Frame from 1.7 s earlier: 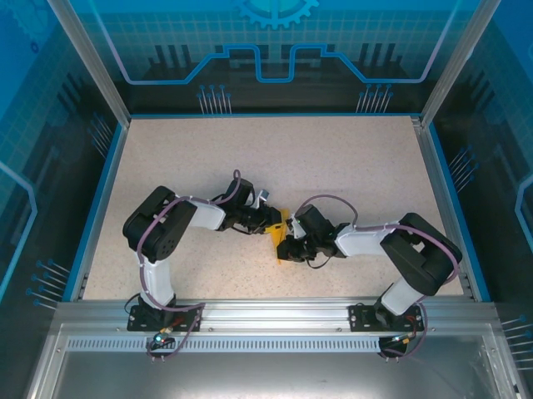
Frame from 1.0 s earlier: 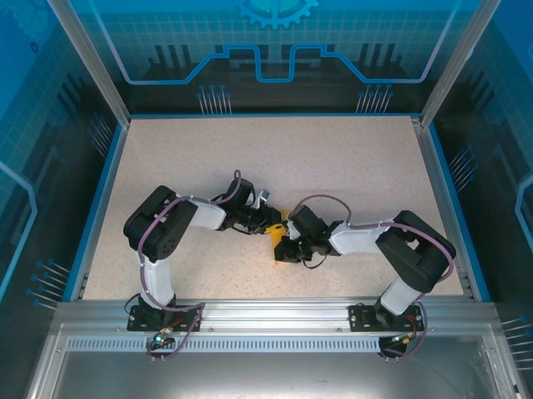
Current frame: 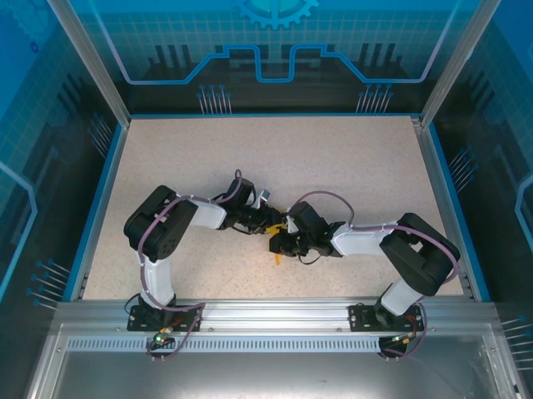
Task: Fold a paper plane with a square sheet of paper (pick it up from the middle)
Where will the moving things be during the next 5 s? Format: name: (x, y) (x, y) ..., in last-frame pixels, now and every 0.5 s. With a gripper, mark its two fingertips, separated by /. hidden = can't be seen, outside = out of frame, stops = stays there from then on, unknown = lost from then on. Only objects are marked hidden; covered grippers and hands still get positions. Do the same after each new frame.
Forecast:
robot's left gripper: (280, 227)/(284, 224) (280, 228)/(284, 225) (280, 228)/(284, 225) (280, 228)/(284, 225) (280, 228)/(284, 225) (280, 228)/(284, 225) (281, 228)/(285, 225) (281, 228)/(285, 224) (281, 227)/(286, 224) (277, 216)/(286, 210) (277, 223)/(283, 219)
robot's right gripper: (269, 248)/(272, 249) (274, 255)/(277, 256) (271, 254)/(274, 255) (271, 266)/(274, 266) (272, 248)/(274, 248) (271, 247)/(273, 248) (277, 254)/(279, 255) (272, 241)/(274, 242) (274, 248)/(275, 249) (283, 252)/(285, 252) (285, 252)/(287, 252)

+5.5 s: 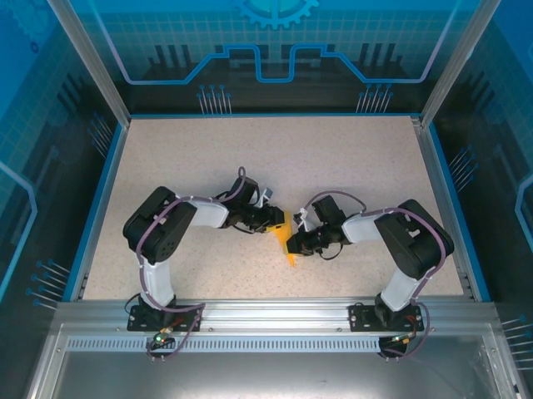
orange folded paper plane: (284, 232) (275, 224) (275, 224) (276, 224) (278, 225) (281, 228) (280, 228) (281, 228) (284, 229) stops
robot's left gripper: (279, 226)/(285, 223) (270, 217)/(276, 213) (270, 217)/(276, 213) (270, 217)/(276, 213) (269, 215)/(275, 212) (268, 211)/(273, 208) (264, 200)/(271, 196) (285, 216)/(291, 214) (290, 217)/(295, 214) (291, 217)/(296, 215) (277, 207)/(281, 205)
robot's right gripper: (286, 252)/(287, 253) (287, 253)/(288, 253) (282, 236)/(283, 236) (271, 243)/(273, 243) (277, 246)/(278, 246) (280, 250)/(281, 250) (280, 250)/(281, 250) (280, 250)/(281, 250) (281, 249)/(283, 250) (286, 249)/(288, 250) (283, 243)/(284, 244)

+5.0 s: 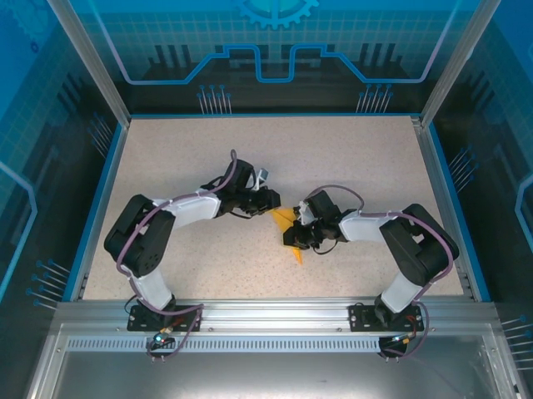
robot's left gripper: (278, 207)/(282, 205) (278, 221)/(281, 219) (280, 224)/(282, 223) (280, 224)/(282, 222) (279, 224)/(282, 222) (279, 223)/(282, 222) (282, 216)/(286, 214) (285, 226)/(288, 225) stops
robot's right gripper: (283, 244)/(284, 244) (283, 243)/(284, 243) (281, 238)/(283, 239) (283, 243)/(285, 244) (286, 252)/(289, 252) (291, 259)/(293, 259) (288, 255)/(290, 255) (286, 254)/(289, 254) (287, 258)/(290, 259) (290, 260)/(293, 260) (287, 249)/(290, 250)

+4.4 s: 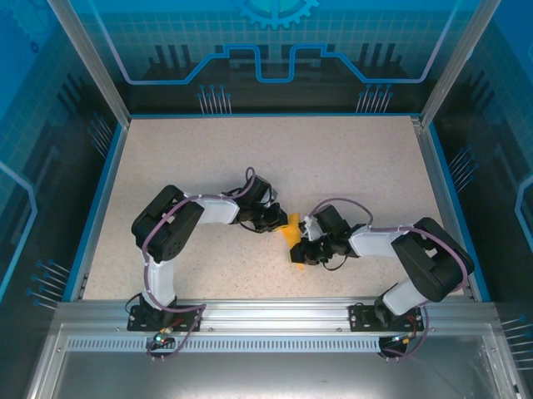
robot's left gripper: (284, 226)/(286, 225) (284, 226)/(286, 225) (284, 226)/(286, 225) (284, 226)/(286, 225) (284, 226)/(286, 224) (278, 216)/(287, 212) (263, 220)/(281, 218) (270, 229)/(293, 225) (275, 232)/(282, 231) (273, 229)/(274, 229) (269, 225)/(271, 224)
robot's right gripper: (290, 260)/(292, 260) (289, 255)/(292, 255) (287, 252)/(290, 252) (292, 259)/(295, 260) (301, 271)/(305, 272) (317, 240)/(327, 240) (322, 232)/(332, 235) (316, 230)/(326, 233) (312, 234)/(322, 237) (304, 235)/(315, 238) (296, 231)/(307, 234)

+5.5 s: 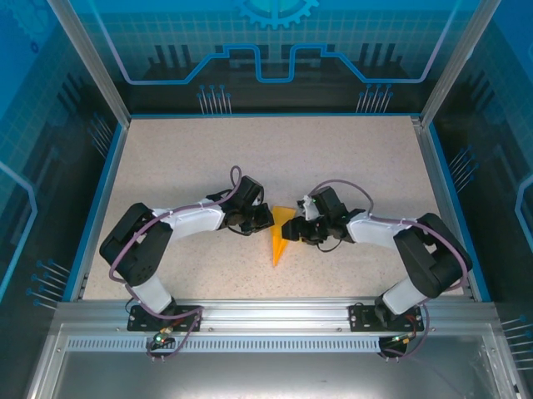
orange folded paper plane: (281, 229) (281, 229) (281, 229) (283, 221) (285, 212) (288, 205) (289, 208) (287, 207) stops
robot's left gripper: (269, 225)/(271, 224) (270, 224)/(272, 223) (269, 224)/(272, 223) (263, 221)/(277, 215) (236, 216)/(255, 207) (230, 221)/(250, 211) (231, 223)/(251, 213) (232, 224)/(252, 214) (231, 224)/(252, 214) (228, 225)/(250, 215) (218, 221)/(242, 212)
robot's right gripper: (281, 235)/(292, 238) (276, 238)/(283, 240) (277, 239)/(281, 240) (285, 227)/(286, 228) (287, 206)/(289, 206) (289, 211)/(292, 210) (289, 215)/(294, 215) (288, 213)/(292, 213) (286, 212)/(292, 212) (283, 202)/(294, 203) (314, 185)/(334, 185)

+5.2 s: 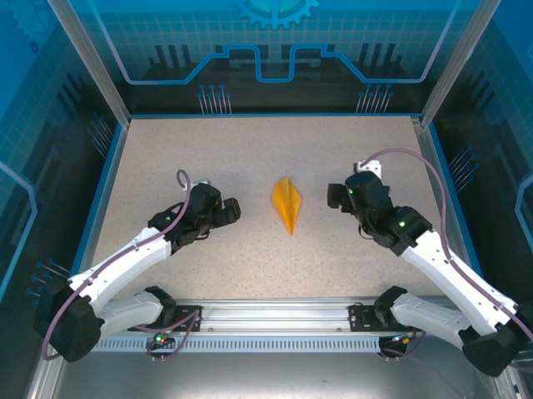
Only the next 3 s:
robot's left gripper: (204, 215)/(232, 207) (167, 205)/(198, 197) (163, 198)/(193, 193) (176, 190)/(205, 190) (172, 185)/(200, 184) (176, 185)/(203, 185) (177, 185)/(204, 186)
robot's right gripper: (337, 186)/(370, 188) (368, 205)/(400, 210) (358, 196)/(388, 197) (345, 192)/(374, 189) stops

